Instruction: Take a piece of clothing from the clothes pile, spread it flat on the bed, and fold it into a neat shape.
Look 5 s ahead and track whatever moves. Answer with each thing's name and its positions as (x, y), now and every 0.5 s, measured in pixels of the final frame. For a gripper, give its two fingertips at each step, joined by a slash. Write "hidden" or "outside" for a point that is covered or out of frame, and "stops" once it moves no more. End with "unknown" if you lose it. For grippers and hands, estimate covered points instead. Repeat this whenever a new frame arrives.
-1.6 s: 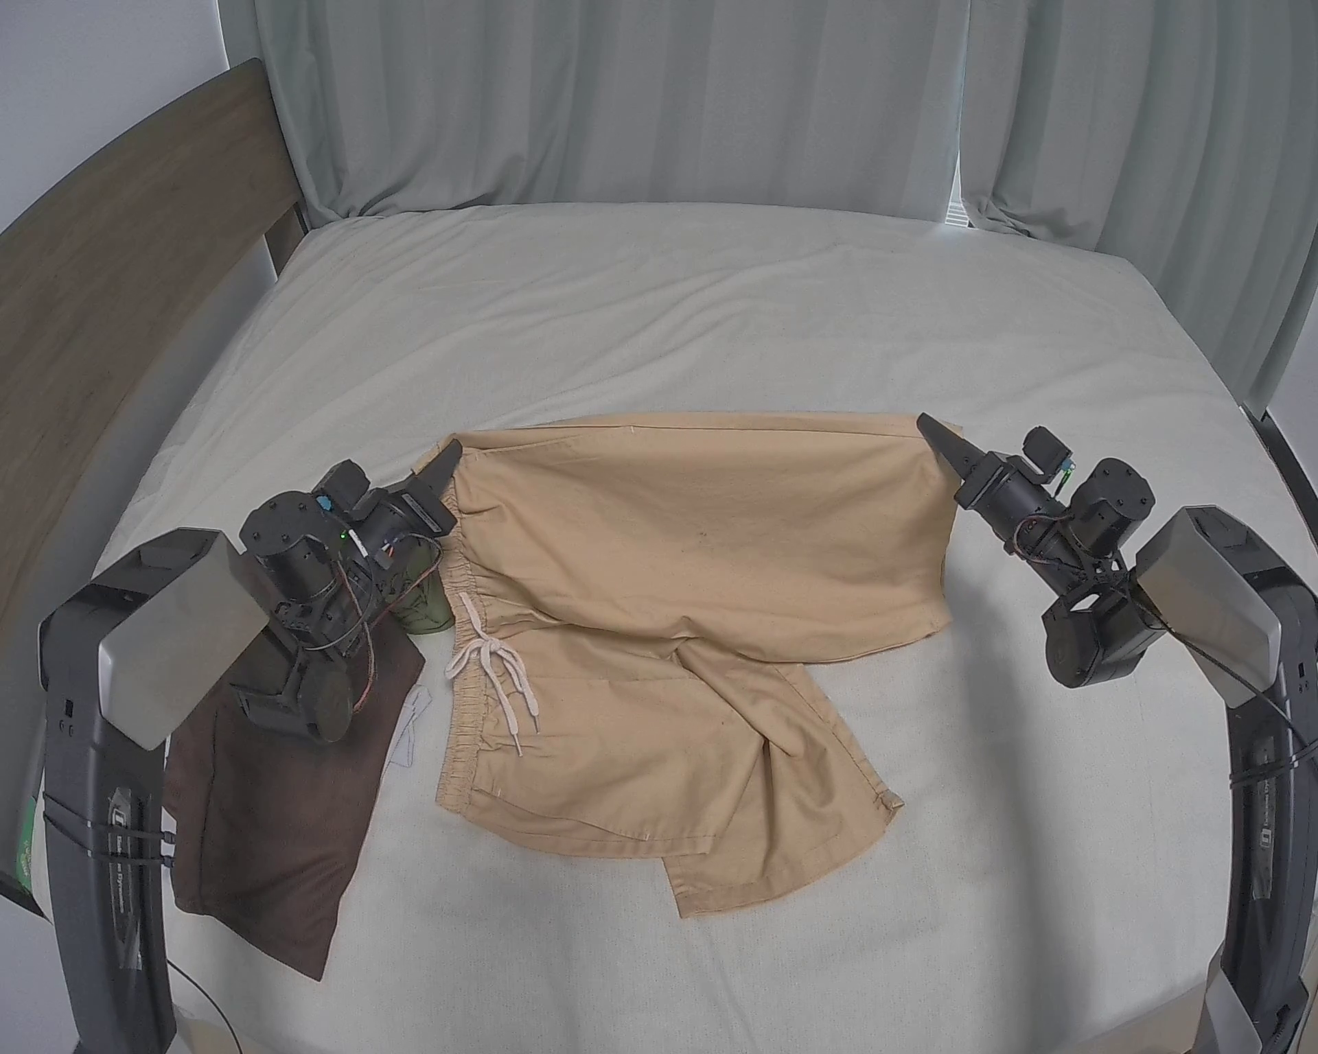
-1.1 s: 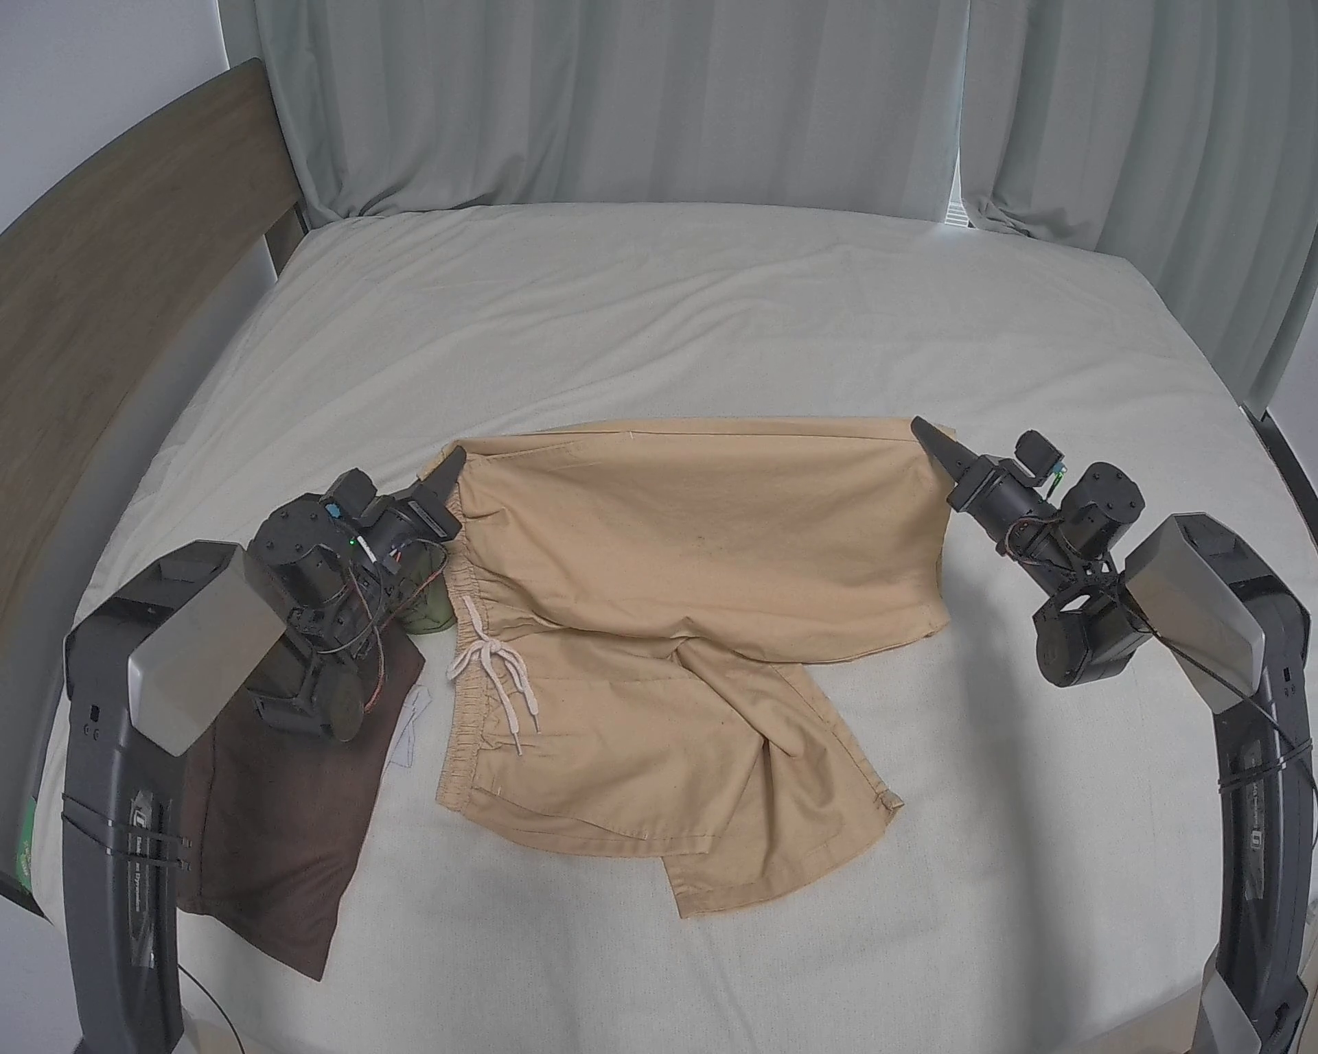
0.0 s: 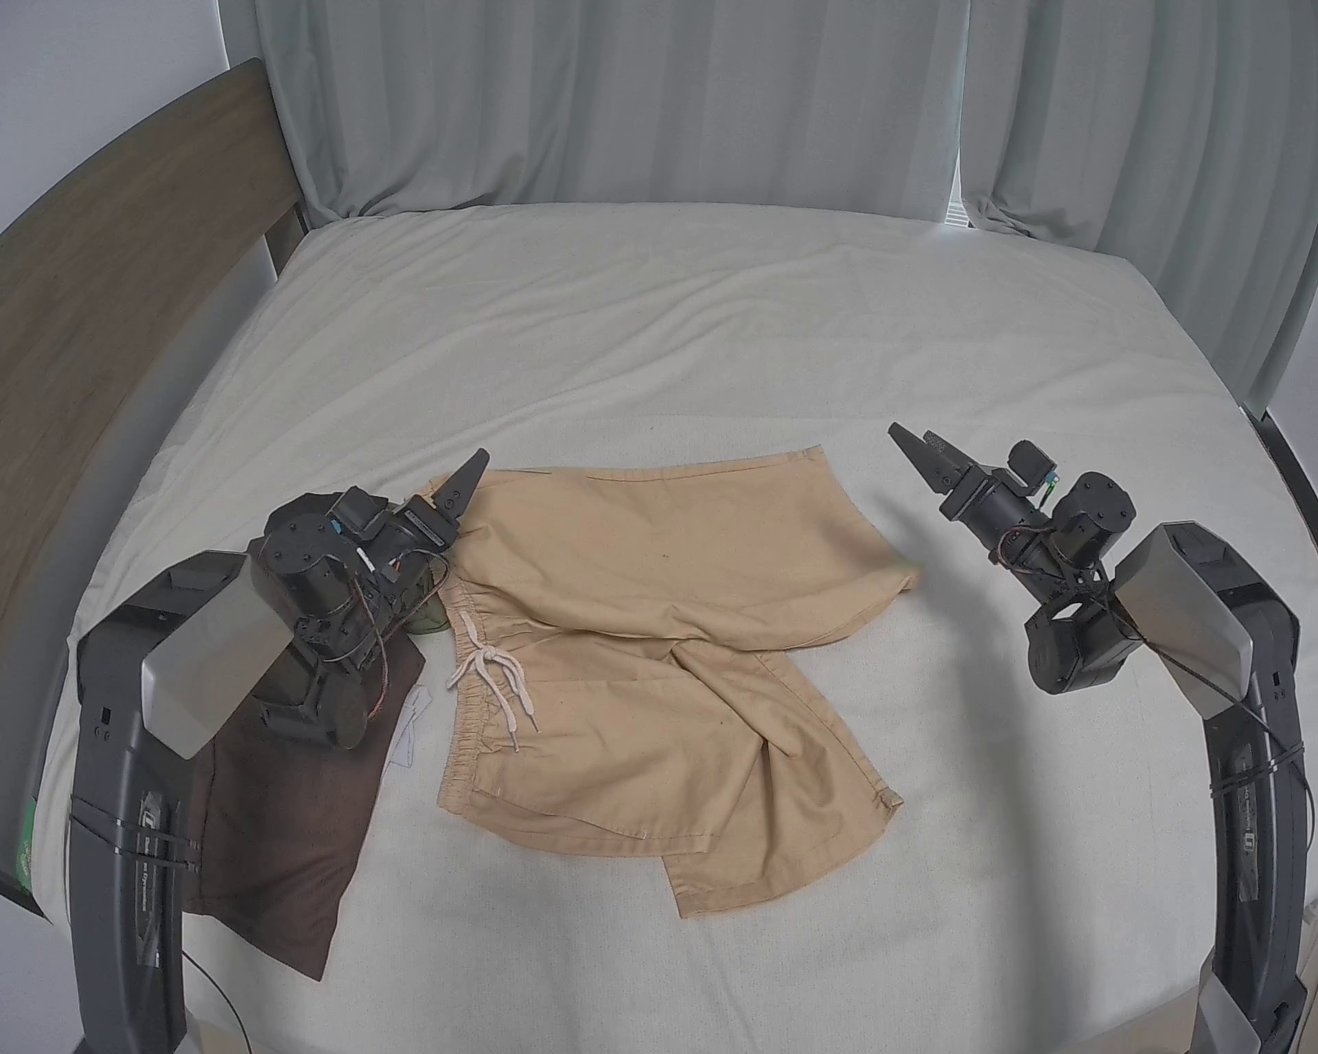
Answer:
robot's left gripper: (435, 487)/(480, 456) (413, 542)/(459, 508) (372, 594)/(421, 570) (341, 623)/(388, 630) (350, 679)/(401, 715) (357, 714)/(417, 782) (361, 725)/(420, 791) (364, 728)/(422, 793) stops
robot's right gripper: (899, 426)/(933, 434) (887, 470)/(926, 477) (906, 513)/(938, 515) (941, 609)/(968, 590) (925, 649)/(957, 630) (900, 696)/(943, 675) (890, 751)/(934, 746) (882, 784)/(925, 793) (855, 812)/(898, 824) (823, 805)/(863, 824) (861, 731)/(891, 767)

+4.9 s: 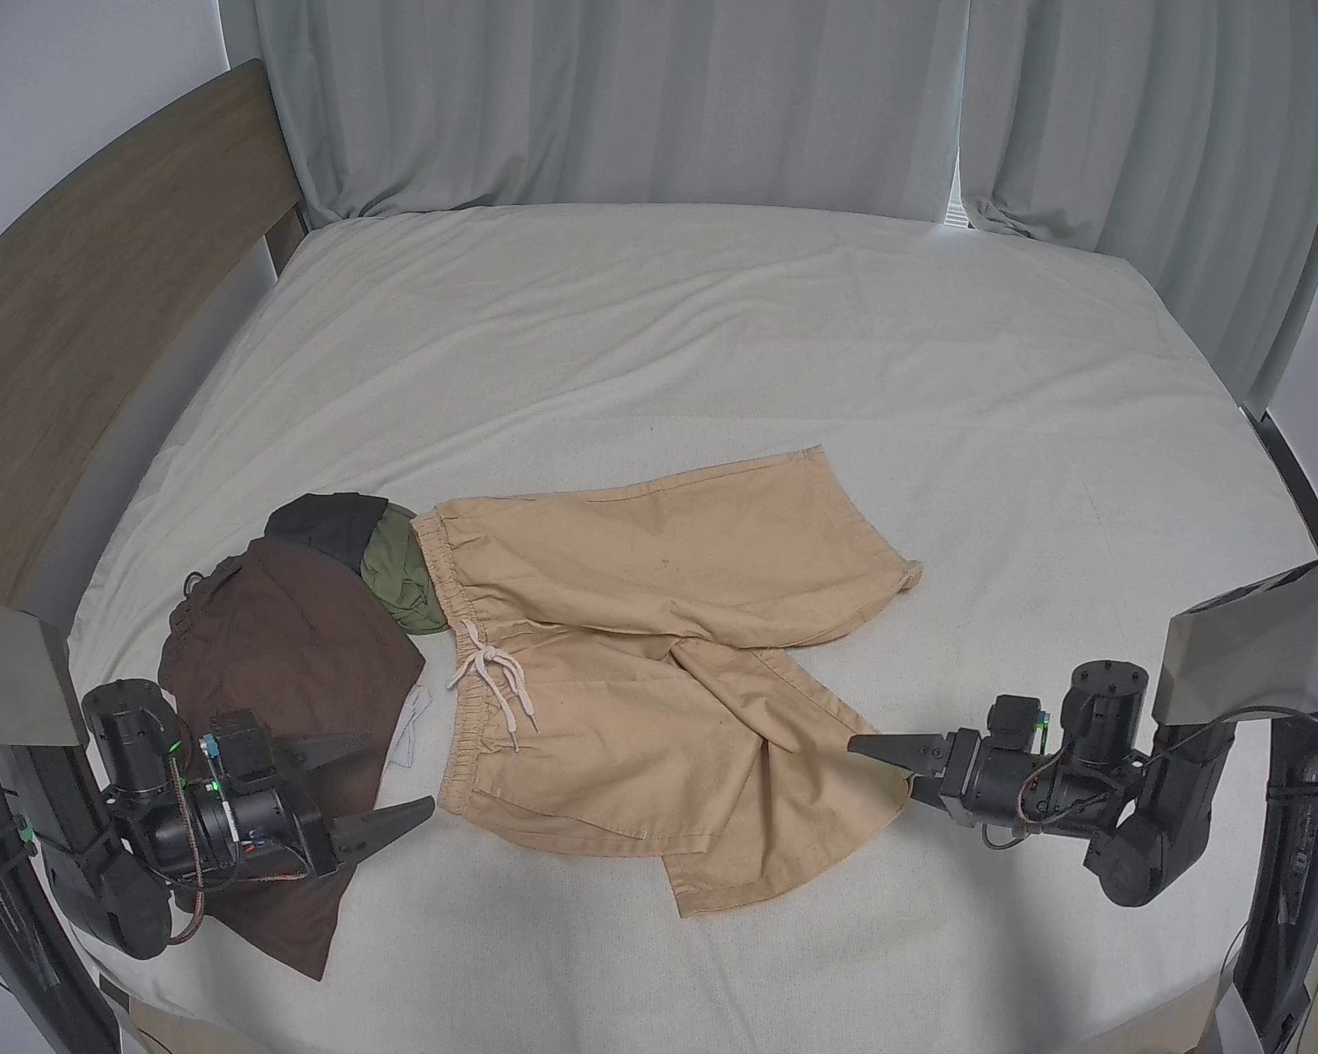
robot's right gripper: (852, 740)/(883, 775) (878, 749)/(887, 761) (907, 743)/(909, 745) (931, 669)/(932, 671) (947, 601)/(948, 603) (936, 595)/(939, 597) (927, 629)/(966, 636) (944, 709)/(987, 706) (944, 760)/(987, 754) (909, 810)/(953, 803) (888, 828)/(933, 823)

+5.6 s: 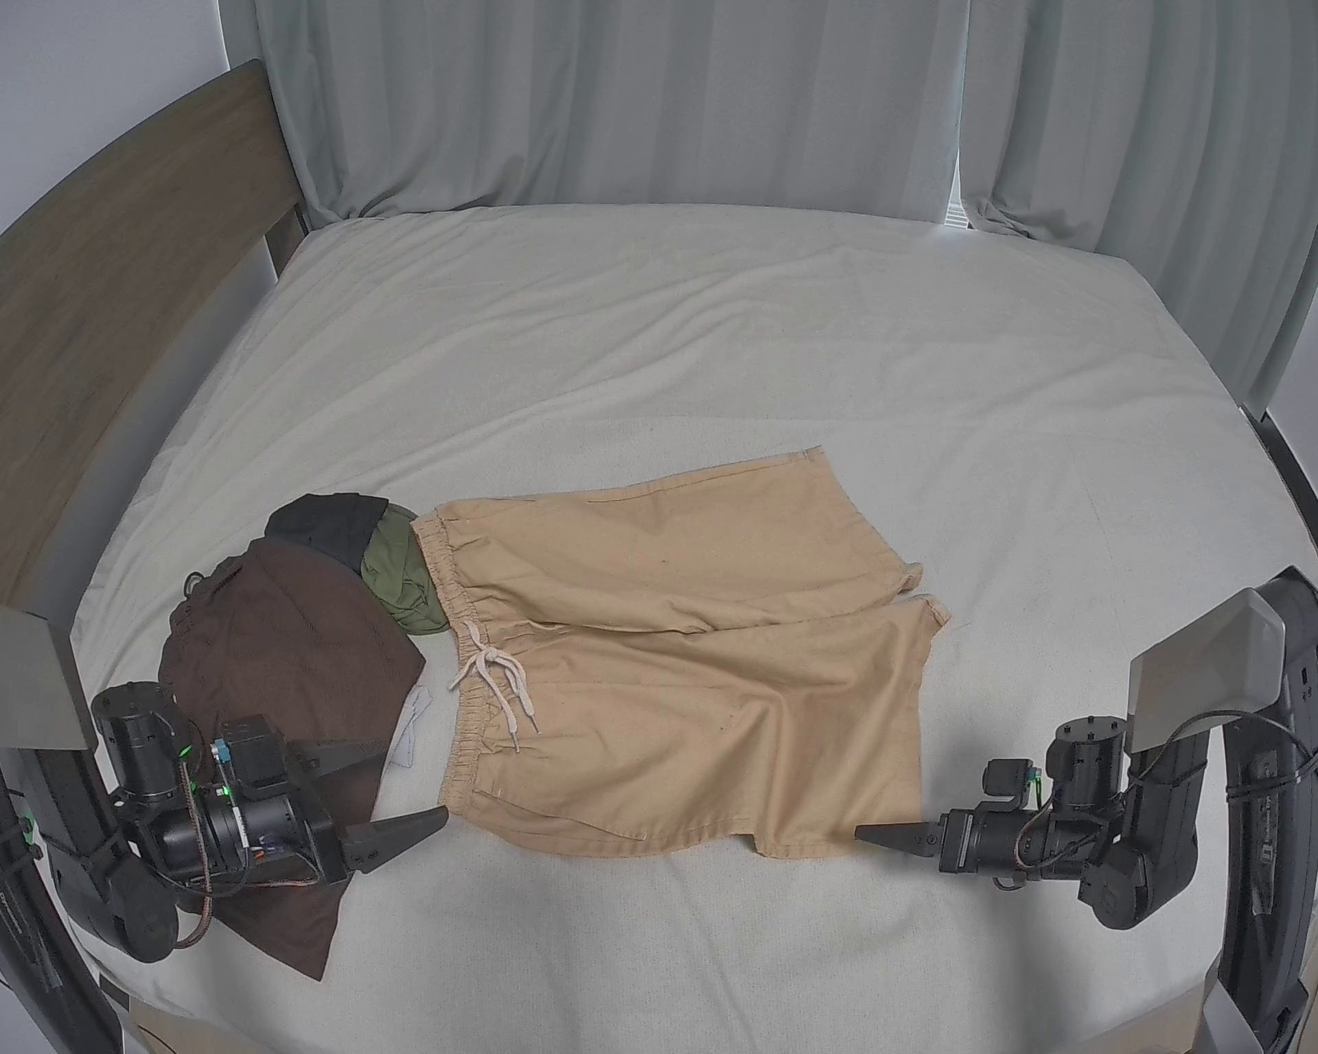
robot's left gripper: (384, 742)/(442, 811) (384, 742)/(442, 811) (389, 754)/(445, 820) (393, 785)/(446, 823) (394, 783)/(445, 798) (393, 777)/(446, 775) (403, 787)/(456, 783) (421, 793)/(471, 783) (446, 796)/(499, 784) (473, 795)/(485, 793) (470, 798)/(474, 797)
robot's right gripper: (860, 829)/(903, 831) (878, 821)/(895, 822) (891, 820)/(894, 820) (892, 822)/(895, 822) (894, 827)/(896, 828) (895, 827)/(897, 827) (896, 826)/(898, 826) (897, 826)/(899, 827) (899, 826)/(901, 826) (900, 825)/(903, 826) (919, 845)/(922, 845)

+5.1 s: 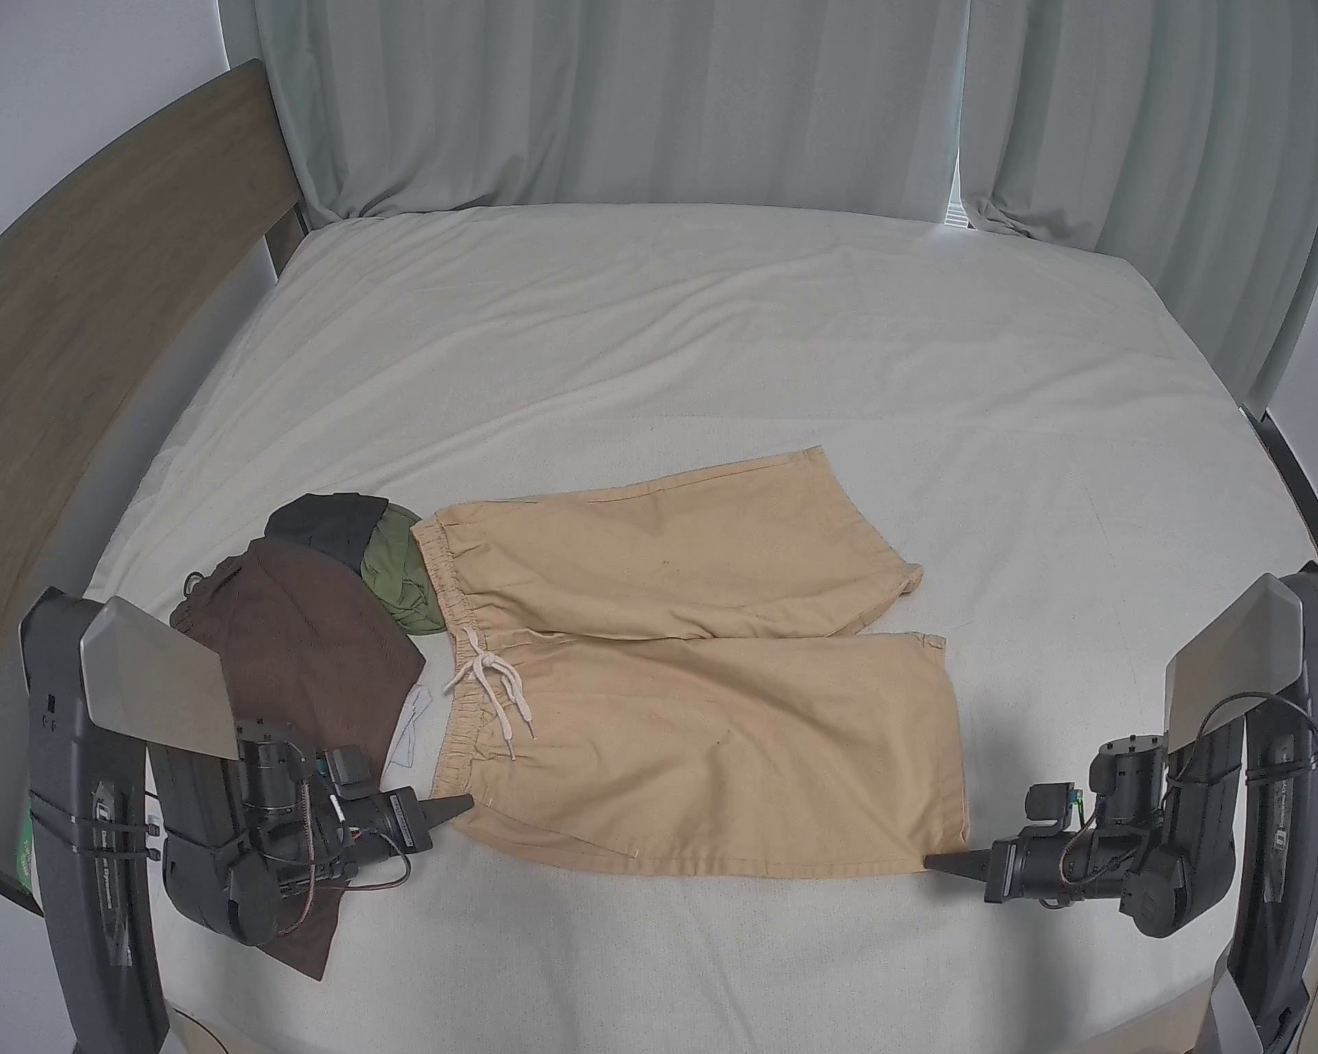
tan drawstring shorts: (694, 673) (694, 696) (696, 706) (696, 708) (696, 710) (696, 710) (696, 710) (696, 714) (690, 739) (690, 731) (690, 718)
robot's left gripper: (465, 801)/(469, 800) (440, 834)/(445, 834) (441, 866)/(446, 866) (423, 872)/(473, 877) (426, 864)/(479, 868) (448, 867)/(452, 867) (448, 865)/(453, 866) (450, 872)/(454, 872) (429, 916)/(433, 918) (433, 880)/(437, 881) (444, 816)/(448, 817)
robot's right gripper: (929, 857)/(931, 856) (944, 879)/(946, 878) (949, 895)/(951, 894) (944, 899)/(955, 893) (929, 905)/(971, 878) (928, 890)/(970, 863) (930, 896)/(963, 875) (948, 900)/(950, 898) (956, 912)/(958, 910) (957, 897)/(959, 895) (964, 846)/(966, 844)

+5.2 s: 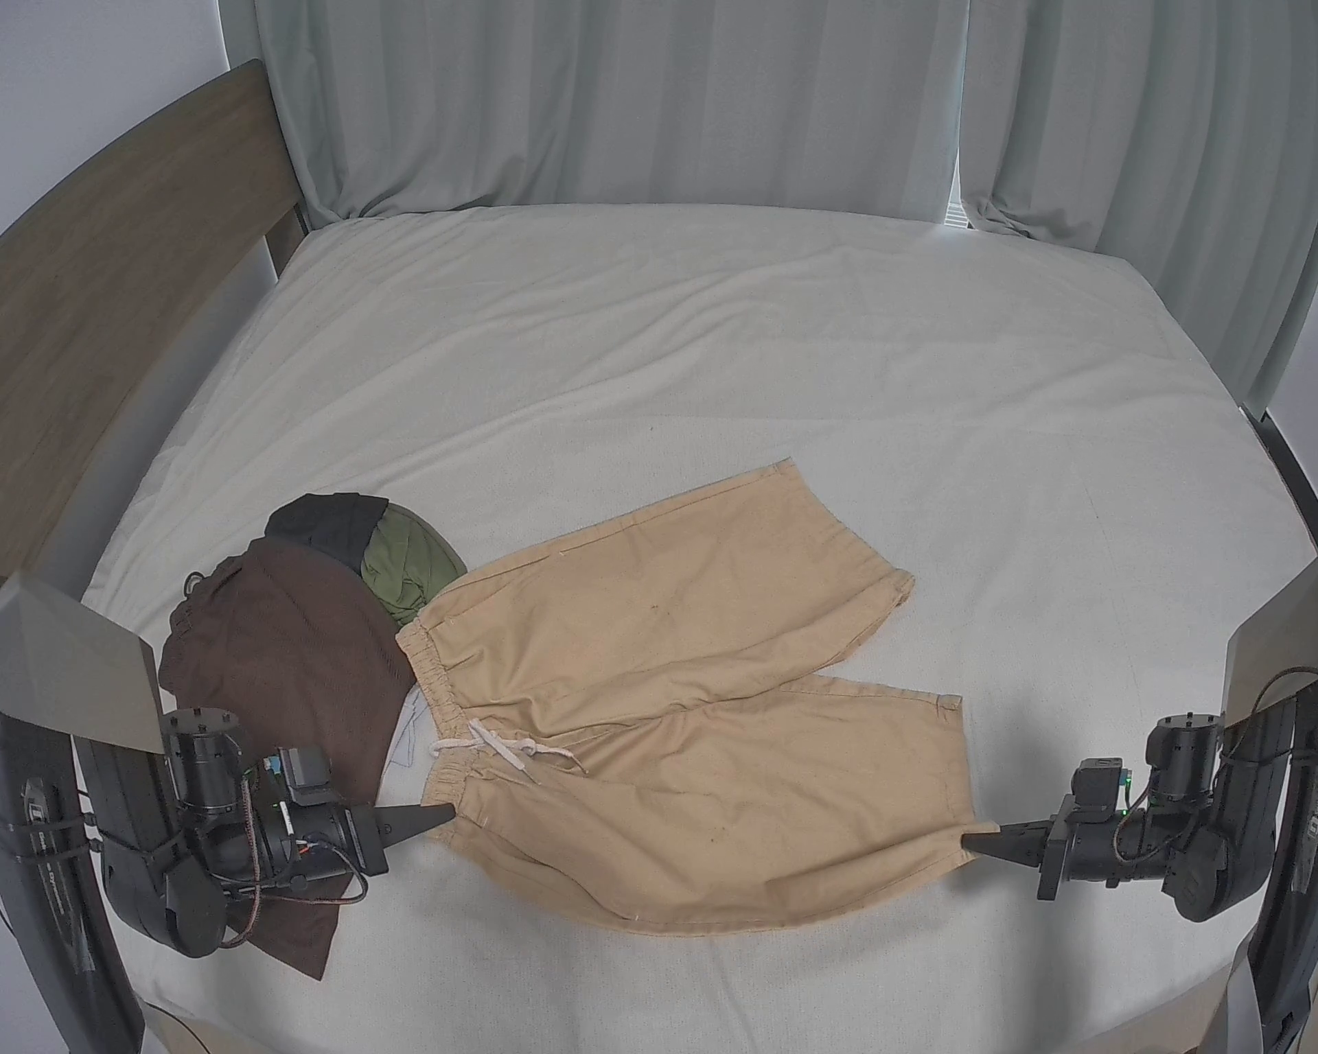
tan drawstring shorts: (690, 712) (689, 701) (686, 686) (684, 669) (684, 649) (684, 634) (681, 626) (678, 621) (676, 615) (673, 609) (669, 607)
robot's left gripper: (446, 809)/(449, 810) (441, 792)/(444, 792) (435, 778)/(438, 778) (426, 766)/(430, 766) (420, 749)/(423, 749) (415, 740)/(419, 740) (408, 730)/(412, 730) (396, 705)/(399, 704) (393, 686)/(396, 684) (394, 675)/(397, 673) (404, 668)/(407, 666)
robot's right gripper: (966, 837)/(968, 834) (974, 802)/(976, 799) (981, 775)/(983, 773) (984, 724)/(985, 722) (975, 629)/(977, 627) (973, 576)/(975, 575) (955, 544)/(957, 543) (946, 498)/(948, 497) (921, 471)/(923, 470) (891, 434)/(893, 434) (870, 425)/(872, 425)

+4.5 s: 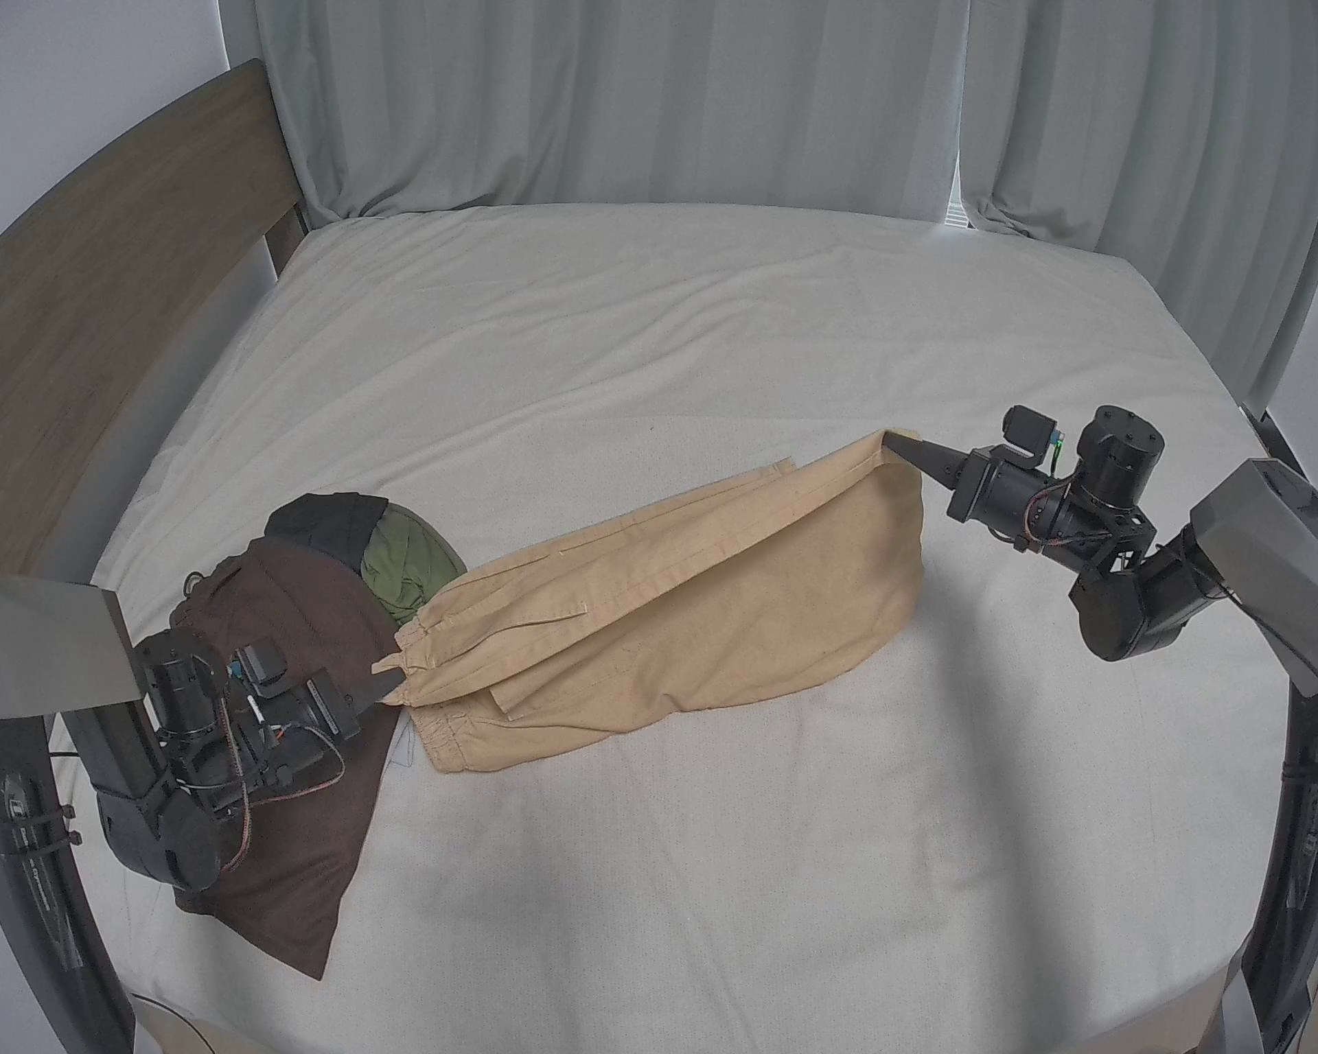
robot's left gripper: (394, 675)/(397, 673) (404, 668)/(407, 666) (404, 659)/(407, 656) (395, 657)/(412, 644) (347, 626)/(388, 587) (357, 619)/(403, 590) (363, 617)/(423, 613) (350, 606)/(420, 624) (331, 605)/(405, 639) stops
robot's right gripper: (891, 434)/(893, 434) (870, 425)/(872, 425) (845, 451)/(847, 451) (837, 442)/(860, 442) (830, 470)/(874, 472) (867, 531)/(903, 526) (874, 591)/(913, 593) (860, 606)/(904, 610) (850, 635)/(897, 643) (842, 642)/(893, 652) (806, 638)/(853, 659)

